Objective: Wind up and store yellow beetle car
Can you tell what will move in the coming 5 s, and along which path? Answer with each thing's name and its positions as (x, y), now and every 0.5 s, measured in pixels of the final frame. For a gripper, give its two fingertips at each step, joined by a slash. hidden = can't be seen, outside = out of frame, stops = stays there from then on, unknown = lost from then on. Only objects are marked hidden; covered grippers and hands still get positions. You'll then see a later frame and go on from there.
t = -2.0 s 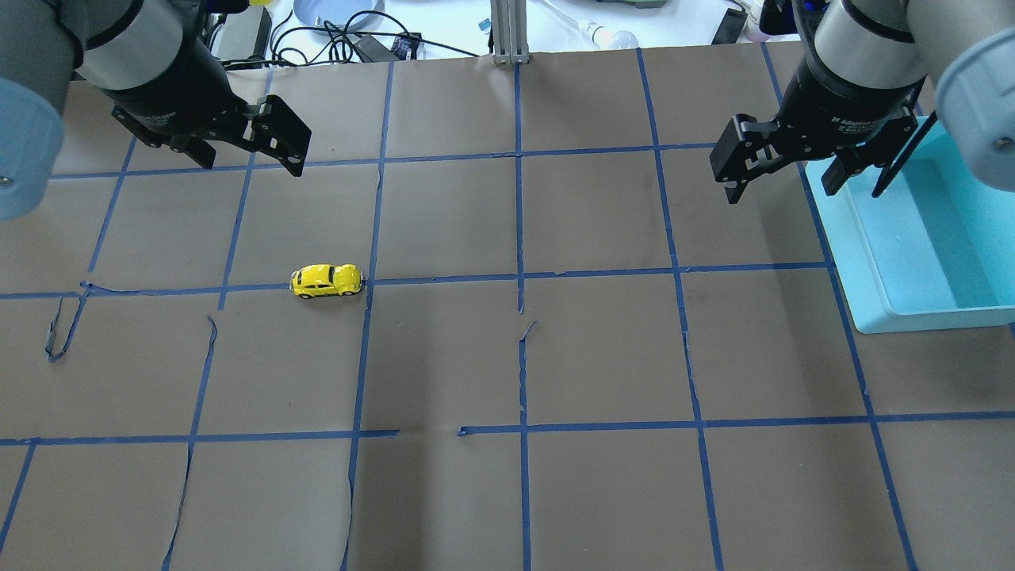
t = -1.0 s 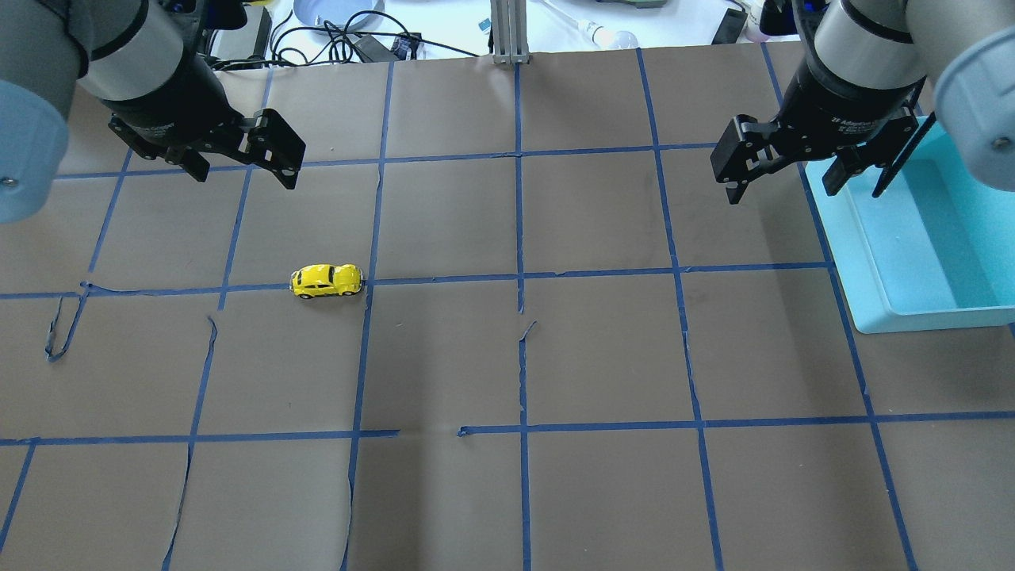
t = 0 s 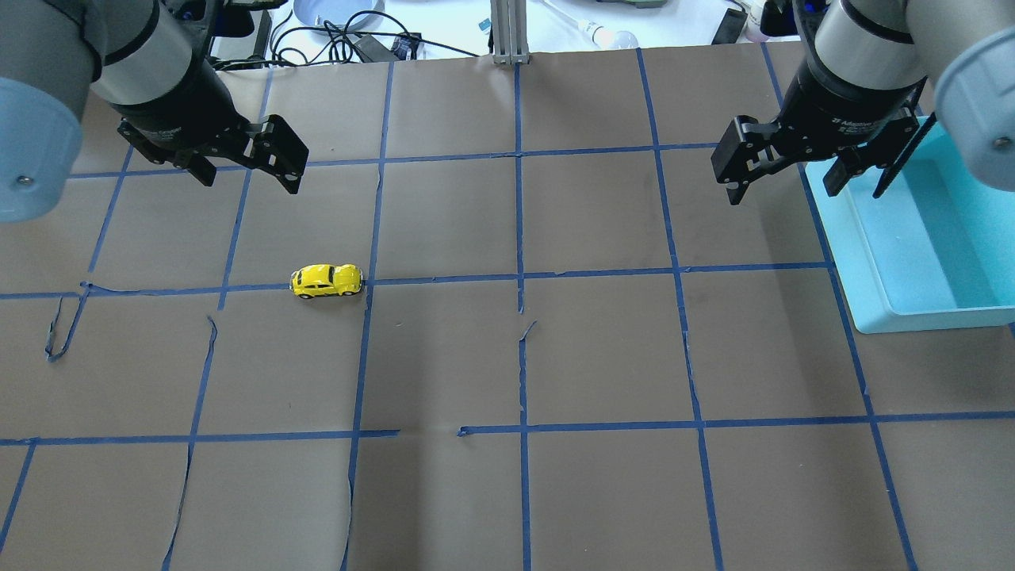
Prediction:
robot's left gripper: (216, 180)/(293, 186) (214, 180)/(294, 186) (214, 186)/(294, 191) (227, 199)/(302, 211) (255, 237)/(303, 278) (300, 225)/(306, 281) (331, 222)/(322, 275) (319, 231)/(313, 282) (322, 248)/(320, 297) (327, 254)/(326, 299) (327, 256)/(326, 301)

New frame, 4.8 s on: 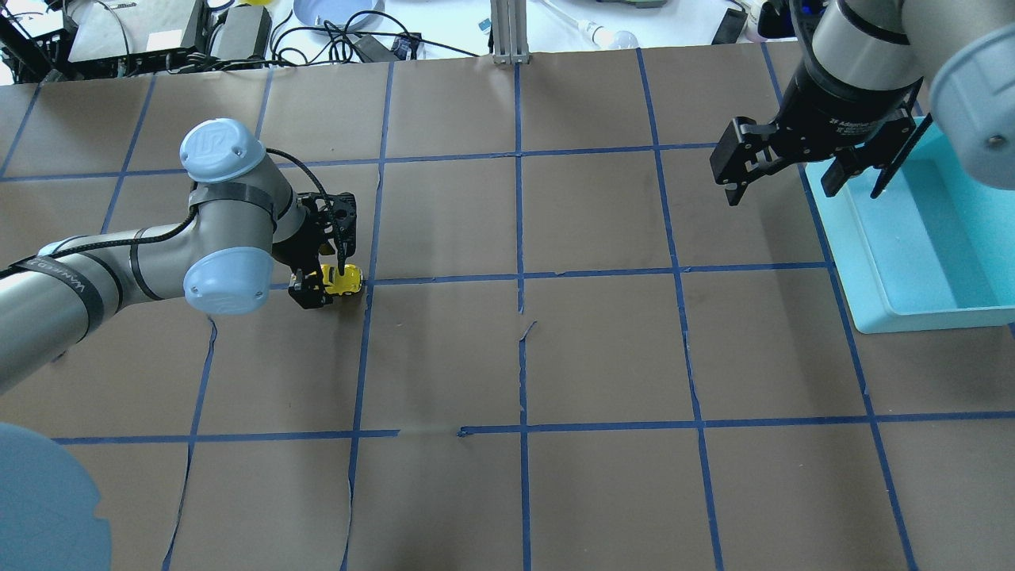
yellow beetle toy car: (327, 281) (327, 281) (319, 281) (306, 282) (293, 282) (268, 284) (242, 285) (248, 283) (344, 276) (527, 264) (662, 255)
robot's left gripper: (328, 255)/(327, 300) (326, 256)/(324, 301) (325, 259)/(323, 302) (325, 270)/(324, 293) (299, 270)/(298, 293) (268, 272)/(266, 295) (242, 275)/(240, 297) (232, 271)/(229, 297) (224, 254)/(219, 301) (238, 244)/(235, 291) (269, 208)/(275, 256)

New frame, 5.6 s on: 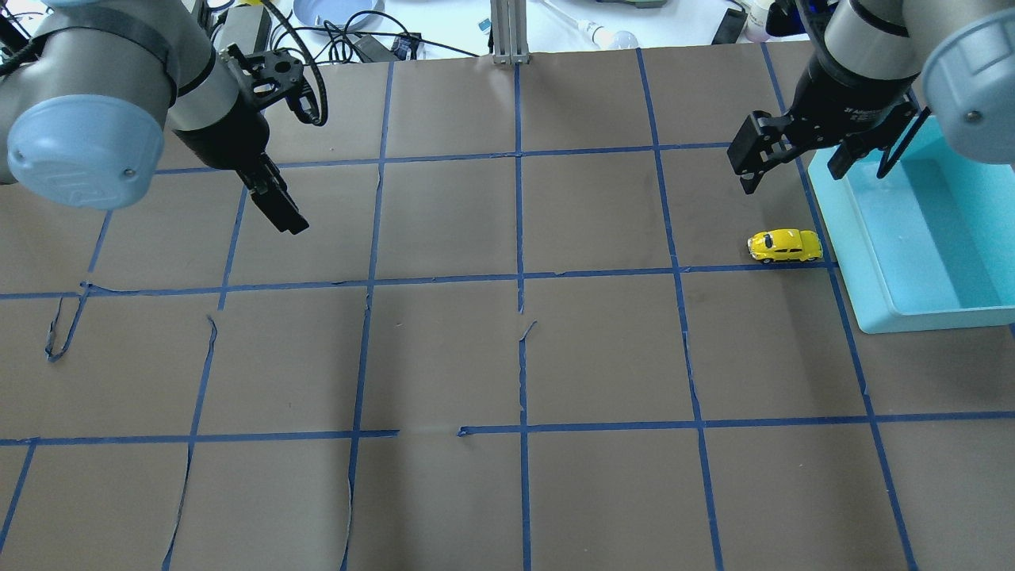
yellow beetle toy car: (785, 246) (785, 246) (785, 246) (785, 246) (785, 246) (787, 244) (789, 243) (794, 234) (821, 188) (876, 156) (923, 164)
robot's left gripper: (273, 179)/(300, 228) (272, 180)/(330, 217) (229, 193)/(307, 218) (208, 202)/(295, 212) (203, 200)/(292, 198) (195, 169)/(283, 168) (192, 168)/(280, 168) (203, 171)/(290, 170) (217, 175)/(301, 171) (203, 153)/(289, 149) (194, 127)/(282, 121)
robot's right gripper: (750, 184)/(832, 171) (781, 176)/(833, 135) (778, 202)/(797, 150) (784, 241)/(789, 191) (787, 253)/(788, 205) (786, 258)/(786, 211) (788, 258)/(787, 226) (795, 244)/(795, 221) (816, 204)/(815, 178) (887, 155)/(883, 129) (946, 176)/(939, 151)

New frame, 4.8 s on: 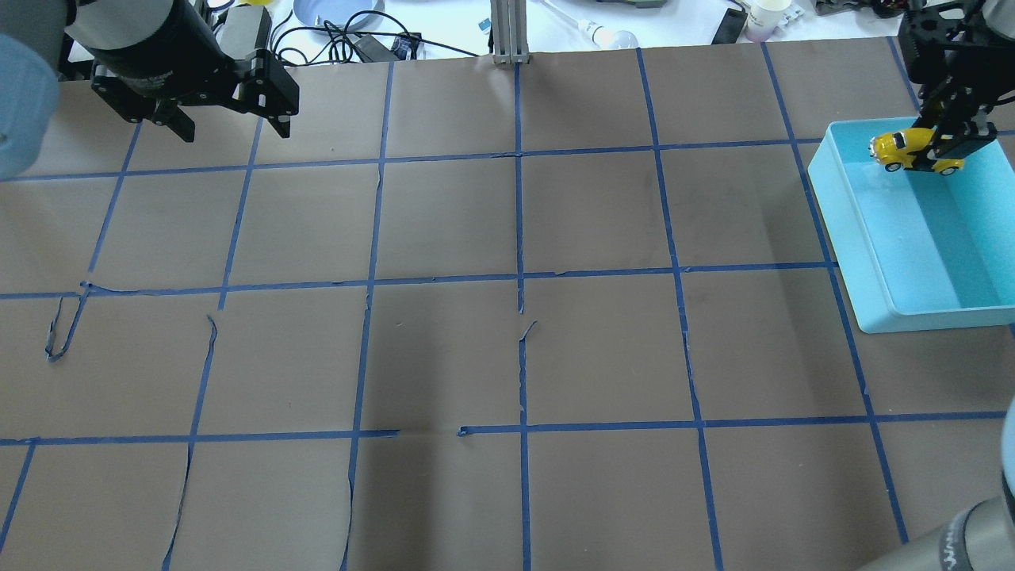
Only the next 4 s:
yellow beetle toy car: (915, 152) (933, 178) (912, 203) (894, 220) stops
robot's right gripper: (926, 162)/(921, 136) (946, 187)/(938, 163) (920, 209)/(913, 186) (924, 213)/(915, 177) (966, 183)/(977, 137) (915, 174)/(963, 142) (834, 166)/(898, 147) (745, 168)/(818, 156) (702, 173)/(781, 162)

